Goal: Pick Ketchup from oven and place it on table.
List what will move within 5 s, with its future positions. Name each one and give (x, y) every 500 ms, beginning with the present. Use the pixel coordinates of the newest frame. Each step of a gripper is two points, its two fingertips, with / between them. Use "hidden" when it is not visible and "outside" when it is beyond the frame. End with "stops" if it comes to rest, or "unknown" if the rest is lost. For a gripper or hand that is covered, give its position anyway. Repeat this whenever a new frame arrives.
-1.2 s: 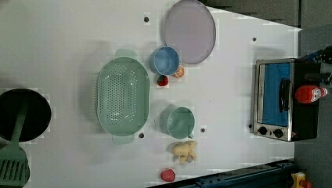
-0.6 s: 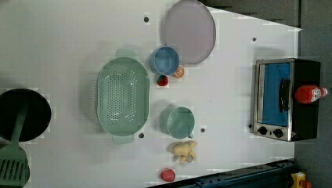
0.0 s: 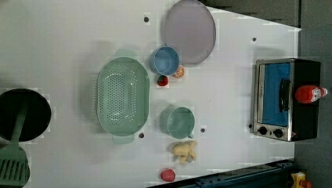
red ketchup bottle: (310, 94) (310, 94) (310, 94) (311, 94) (313, 94) (320, 90) (329, 85) hidden (243, 96) (236, 96) (225, 98)
robot gripper: outside outside outside (308, 82)/(307, 104) (307, 84)/(306, 103) (308, 84)/(307, 102) outside outside (230, 89)/(243, 104) (224, 89)/(237, 104) (214, 91)/(225, 105)

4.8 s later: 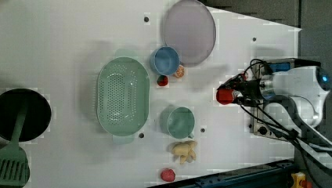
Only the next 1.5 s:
red ketchup bottle: (229, 96) (220, 101) (218, 104) (218, 104)
robot gripper: (217, 89)/(229, 103) (211, 93)/(222, 107) (222, 83)/(236, 101) (271, 59)/(281, 83)

